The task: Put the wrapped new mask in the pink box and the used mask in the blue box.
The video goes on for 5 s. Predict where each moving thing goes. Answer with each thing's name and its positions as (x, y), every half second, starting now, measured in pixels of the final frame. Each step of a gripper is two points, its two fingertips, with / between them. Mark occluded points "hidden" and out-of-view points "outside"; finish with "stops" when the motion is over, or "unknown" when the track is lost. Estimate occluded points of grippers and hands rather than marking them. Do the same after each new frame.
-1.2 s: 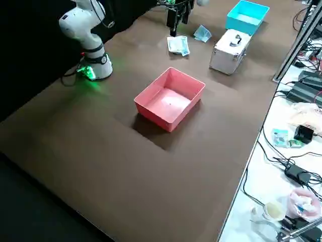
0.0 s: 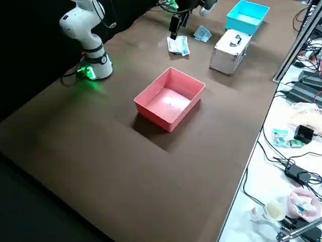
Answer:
wrapped mask in white packet: (178, 45) (178, 45) (178, 45) (178, 45) (178, 45) (178, 45) (178, 45) (179, 46) (179, 46) (180, 47) (186, 54)
light blue used mask: (202, 34) (202, 34) (202, 34) (202, 34) (209, 27) (222, 14) (236, 7) (243, 8) (243, 13) (243, 18) (243, 19)
left gripper: (173, 39)/(184, 27) (177, 50)/(187, 38) (178, 53)/(188, 40) (180, 55)/(188, 42) (179, 56)/(188, 43) (177, 56)/(186, 43) (178, 53)/(183, 46) (179, 52)/(181, 49) (179, 52)/(181, 49) (180, 52)/(182, 49) (183, 58)/(185, 55)
right gripper: outside (218, 22)/(225, 13) (213, 27)/(219, 19) (207, 33)/(212, 25) (211, 28)/(215, 22) (224, 13)/(226, 10) (237, 6)/(239, 4) (245, 7)/(248, 4) (246, 13)/(250, 7) (246, 18)/(252, 10) outside

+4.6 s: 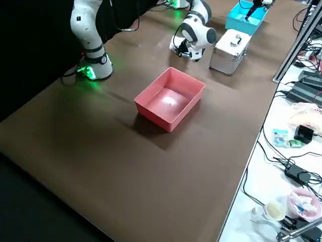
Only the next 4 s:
wrapped mask in white packet: (181, 47) (187, 55) (181, 73) (173, 90) (172, 95) (172, 98) stops
left gripper: (180, 52)/(182, 49) (184, 59)/(186, 57) (177, 78)/(180, 75) (170, 95)/(174, 91) (174, 95)/(183, 85) (177, 86)/(189, 71) (178, 58)/(190, 42) (177, 48)/(190, 32) (177, 45)/(189, 30)

